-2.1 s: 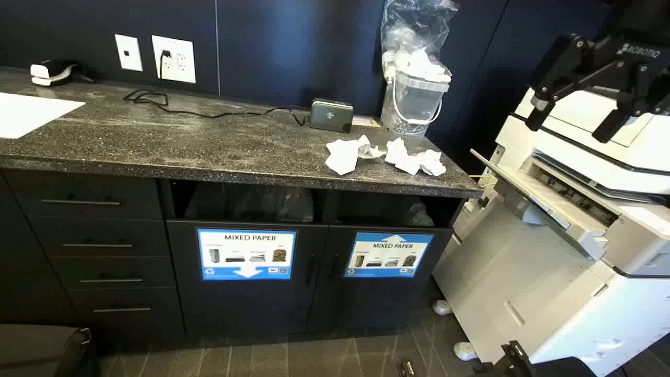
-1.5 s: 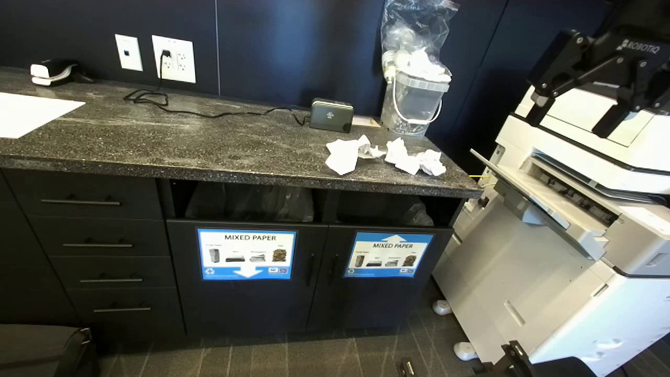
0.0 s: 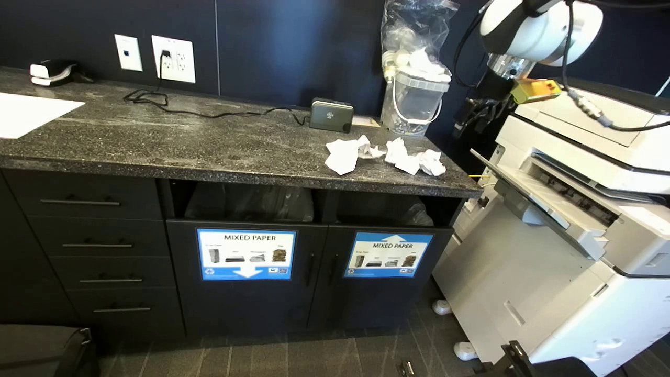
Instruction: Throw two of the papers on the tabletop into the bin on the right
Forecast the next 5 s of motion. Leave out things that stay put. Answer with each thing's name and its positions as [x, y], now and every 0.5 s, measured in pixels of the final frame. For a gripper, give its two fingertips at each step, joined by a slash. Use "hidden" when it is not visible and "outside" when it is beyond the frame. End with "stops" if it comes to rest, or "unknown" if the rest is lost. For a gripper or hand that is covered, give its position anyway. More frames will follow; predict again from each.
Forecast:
gripper: [477, 130]/[457, 136] [459, 142]/[445, 153] [448, 145]/[439, 158] [447, 150]/[445, 162] [442, 145]/[443, 156] [428, 155]/[430, 165] [427, 161]/[426, 171] [430, 160]/[428, 170] [431, 159]/[428, 169] [430, 163]/[428, 169] [429, 165]/[428, 168]

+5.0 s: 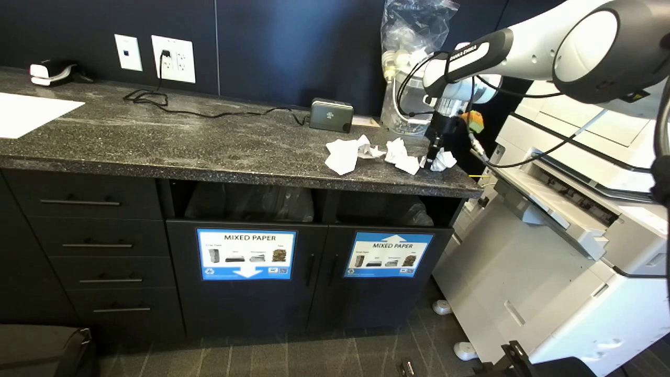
crumpled white paper: [440, 160] [441, 159] [436, 159] [413, 172] [414, 206] [421, 238] [422, 239] [418, 234] [411, 228] [404, 222] [393, 214]
gripper: [429, 165]/[428, 168] [435, 167]/[434, 169] [428, 163]/[426, 165] [403, 177]/[399, 178] [408, 207]/[403, 208] [412, 242]/[406, 243] [416, 232]/[411, 233] [406, 231]/[402, 232] [403, 223]/[399, 224] [395, 211]/[391, 213] [386, 199]/[383, 200]

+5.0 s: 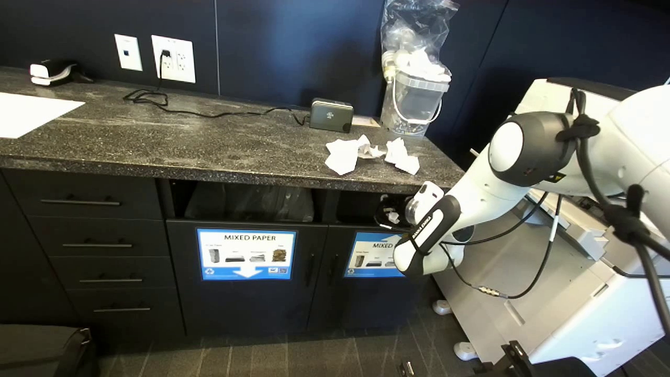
gripper: [386, 199]/[383, 200] [384, 194]/[382, 195] [385, 192]/[381, 194] [390, 192]/[374, 197] [392, 199]/[371, 206] [400, 209]/[378, 215] [409, 207]/[386, 213] [429, 214]/[405, 222] [455, 224]/[431, 235] [477, 185]/[454, 200] [462, 122]/[442, 137]

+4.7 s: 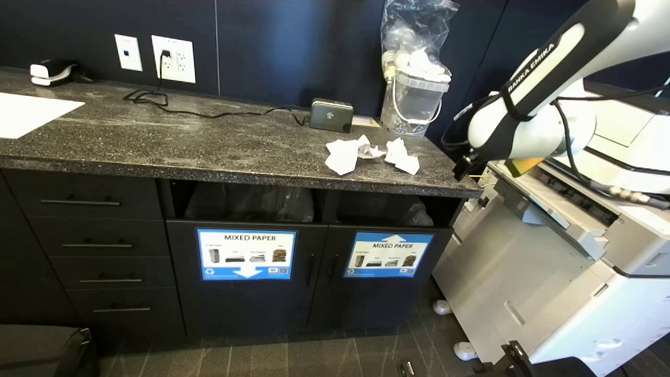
gripper: [479, 164]/[457, 179] [448, 113]/[430, 125] [432, 107]/[417, 115] [427, 123]/[412, 130] [401, 127]/[387, 133] [398, 139]/[381, 145] [405, 141]/[386, 147] [411, 137]/[389, 142] [409, 145]/[385, 147] [416, 140]/[390, 140] [421, 140]/[393, 137]

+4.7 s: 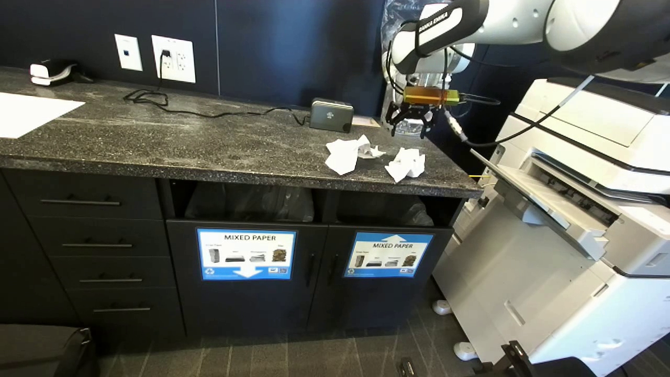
crumpled white paper: [406, 164] [406, 164] [405, 164] [405, 164] [405, 164] [405, 164] [404, 164] [404, 164] [404, 166] [406, 178] [404, 212]
gripper: [422, 137]/[395, 135] [417, 146]/[388, 140] [414, 161]/[385, 151] [423, 165]/[395, 153] [419, 164]/[392, 152] [417, 170]/[391, 158] [414, 173]/[391, 162] [407, 171]/[395, 166] [403, 170]/[400, 168] [405, 179]/[402, 178] [401, 204]/[399, 204]

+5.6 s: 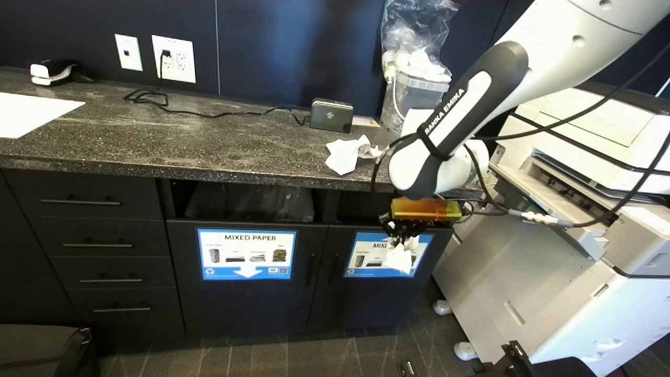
crumpled white paper: [401, 252] [419, 256] [418, 223] [412, 222] [405, 221] [397, 219] [391, 217] [388, 214] [385, 211] stops
gripper: [400, 246]/[398, 246] [417, 248]/[415, 249] [415, 221]/[413, 221] [409, 236]/[407, 237] [400, 227]/[398, 228] [393, 221]/[391, 221] [388, 211]/[386, 211] [385, 202]/[383, 202] [382, 201]/[380, 201] stops

